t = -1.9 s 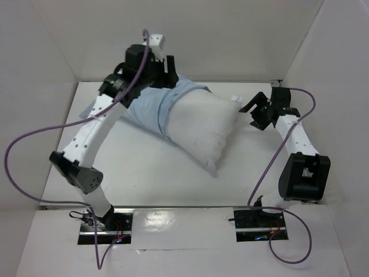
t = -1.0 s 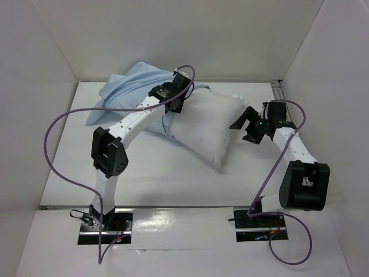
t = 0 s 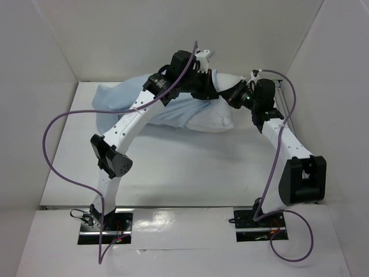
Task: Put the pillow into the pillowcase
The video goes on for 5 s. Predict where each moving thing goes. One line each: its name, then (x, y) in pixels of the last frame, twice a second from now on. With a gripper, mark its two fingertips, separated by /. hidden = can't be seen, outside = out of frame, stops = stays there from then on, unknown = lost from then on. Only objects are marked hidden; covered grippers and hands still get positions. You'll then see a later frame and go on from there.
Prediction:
white pillow: (182, 104) (175, 127) (167, 141) (166, 137) (169, 128) (182, 123) (196, 106) (196, 103) (191, 105) stops
light blue pillowcase: (151, 104) (147, 134) (142, 153) (144, 148) (146, 141) (159, 131) (174, 105) (172, 98) (166, 100) stops
robot's left gripper: (219, 97)/(219, 97) (217, 118)/(225, 119) (169, 117)/(186, 120) (134, 164)/(151, 160) (146, 116)/(146, 116) (143, 130)/(143, 130) (157, 94)/(157, 94) (153, 96)/(171, 97) (179, 146)/(195, 149) (191, 134)/(205, 134) (197, 131)/(202, 131)
robot's right gripper: (216, 95)/(216, 95) (208, 119)/(208, 119) (216, 123)/(231, 129) (213, 144)/(218, 146) (216, 117)/(216, 117) (236, 133)/(236, 133) (227, 127)/(227, 127) (220, 125)/(220, 125) stops

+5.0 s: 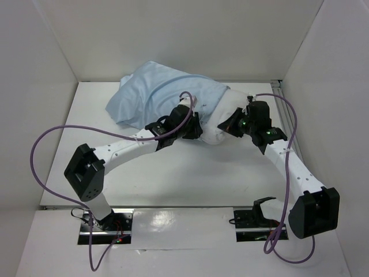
white pillow: (191, 105) (184, 103) (179, 107) (175, 120) (174, 122) (175, 122) (168, 123) (154, 129) (155, 130) (158, 125) (162, 120)
light blue pillowcase: (166, 100) (165, 99) (162, 104) (158, 117) (158, 118) (158, 118) (153, 118) (141, 120) (141, 121) (147, 117) (153, 115)
robot's left gripper: (197, 130)/(201, 131) (194, 127)/(194, 127) (228, 136)/(228, 136) (196, 102)/(206, 104) (204, 99)/(218, 102) (214, 103)/(217, 103) (206, 106)/(206, 106) (192, 112)/(207, 119) (195, 119)/(197, 120) (218, 116)/(218, 116) (223, 111)/(223, 111)
robot's right gripper: (219, 126)/(219, 126) (218, 126)/(218, 126) (214, 122)/(214, 122) (209, 143)/(213, 145) (223, 119)/(237, 128) (232, 106)/(241, 119) (220, 117)/(220, 117) (204, 139)/(204, 139) (205, 140)/(205, 140) (200, 129)/(200, 129) (199, 119)/(199, 119)

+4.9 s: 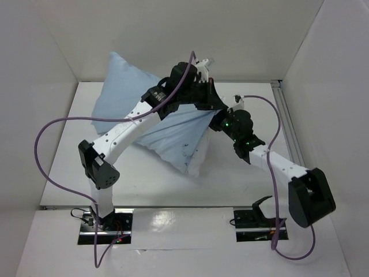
white pillow: (161, 119) (163, 124) (164, 124) (162, 121) (161, 119) (161, 119) (161, 118) (161, 118) (150, 109) hidden hidden
light blue pillowcase: (152, 114) (154, 116) (156, 115) (155, 112) (153, 109) (153, 109) (153, 108) (153, 107) (138, 105) (121, 149) (115, 173)
robot's left gripper: (226, 107)/(226, 107) (217, 105)/(232, 106) (184, 127)/(184, 127) (159, 169)/(176, 172) (171, 167)/(180, 169) (166, 160)/(176, 162) (170, 158)/(172, 158) (172, 154)/(172, 154) (190, 138)/(190, 138) (204, 132)/(204, 132) (183, 105)/(196, 107)
robot's right gripper: (200, 114)/(200, 114) (217, 122)/(228, 132) (222, 140)/(234, 147) (203, 150)/(203, 150) (195, 146)/(198, 148) (200, 146)/(203, 148) (200, 147)/(204, 149) (198, 150)/(202, 153) (178, 120)/(180, 122) (166, 129)/(167, 130) (195, 131)/(204, 136)

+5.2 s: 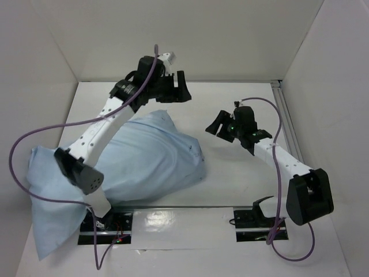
light blue pillowcase: (115, 171) (119, 170) (132, 165) (153, 156) (146, 145) (148, 137) (154, 135) (155, 135) (155, 136) (184, 123) (187, 122)
robot's left gripper: (175, 98)/(191, 98) (171, 120)/(172, 120) (203, 111)/(203, 111) (226, 98)/(226, 98) (232, 98)/(232, 98) (234, 97)/(234, 97) (218, 93)/(226, 92) (147, 90)/(163, 86) (102, 129)/(113, 122) (143, 126)/(151, 123) (138, 115)/(155, 109)
robot's right gripper: (206, 130)/(216, 134) (209, 132)/(221, 137) (218, 130)/(230, 136) (220, 131)/(229, 136) (187, 138)/(188, 139) (206, 132)/(207, 133) (229, 125)/(240, 132) (243, 116)/(258, 125) (191, 136)/(209, 137) (228, 119)/(231, 120) (231, 99)/(249, 107)

